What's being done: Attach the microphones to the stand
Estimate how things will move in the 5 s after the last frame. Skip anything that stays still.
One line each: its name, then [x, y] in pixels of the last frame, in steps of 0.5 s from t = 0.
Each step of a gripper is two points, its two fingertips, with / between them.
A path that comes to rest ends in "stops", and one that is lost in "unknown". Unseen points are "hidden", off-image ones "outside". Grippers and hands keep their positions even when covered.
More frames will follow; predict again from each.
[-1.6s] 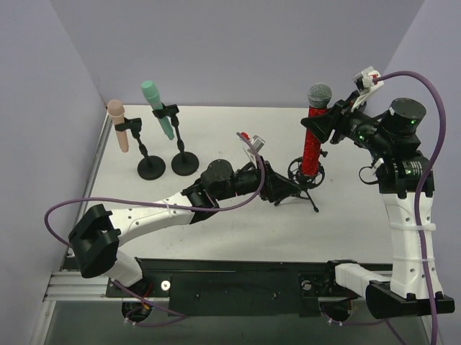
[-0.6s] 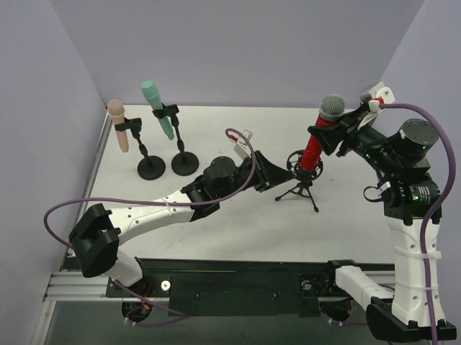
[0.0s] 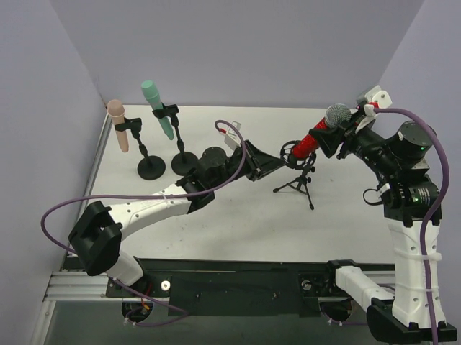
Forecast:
red microphone with silver head: [321, 133] [313, 129] [308, 125] [308, 127] [309, 137] [305, 146] [305, 148] [306, 145] [306, 145] [306, 143] [288, 132]
black tripod stand with shock mount: [300, 172] [300, 171] [301, 170] [301, 170] [302, 169] [303, 169] [303, 168] [303, 167] [303, 167] [304, 165] [292, 158]
robot's left gripper: [284, 162]/[284, 161] [284, 158]/[285, 158] [285, 160]/[286, 160] [285, 161]/[286, 161] [290, 149]/[290, 149] [287, 148]/[287, 148] [253, 151]/[255, 151] [209, 156]/[220, 164] [195, 183]/[209, 197] [193, 180]/[207, 195] [192, 179]/[206, 193]
robot's right gripper: [311, 129]/[320, 122] [303, 119]/[313, 112] [298, 122]/[308, 116] [298, 124]/[307, 118] [302, 133]/[312, 129] [298, 142]/[307, 137] [298, 153]/[311, 144] [312, 155]/[331, 145] [317, 175]/[336, 165] [307, 155]/[322, 145] [299, 149]/[301, 147]

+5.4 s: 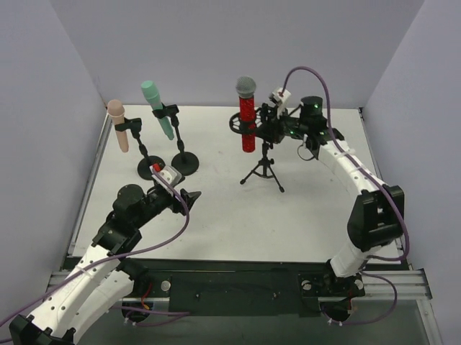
red microphone with silver head: [247, 114] [207, 99] [200, 100] [204, 115] [209, 123] stops
black tripod stand with shock mount: [261, 146] [227, 133] [221, 134] [222, 141] [224, 145] stops
robot's left gripper: [185, 177]/[200, 191] [174, 174]/[192, 187] [173, 174]/[191, 187] [174, 174]/[192, 187] [174, 174]/[192, 188] [174, 174]/[192, 188] [174, 174]/[193, 186] [156, 182]/[179, 191] stops
robot's right gripper: [254, 134]/[255, 132] [214, 115]/[216, 114] [216, 123]/[217, 122] [218, 143]/[223, 138] [221, 145]/[229, 138] [227, 147]/[237, 140] [253, 150]/[263, 143] [329, 162]/[346, 161] [326, 181]/[351, 188] [331, 177]/[356, 187] [330, 180]/[355, 190]

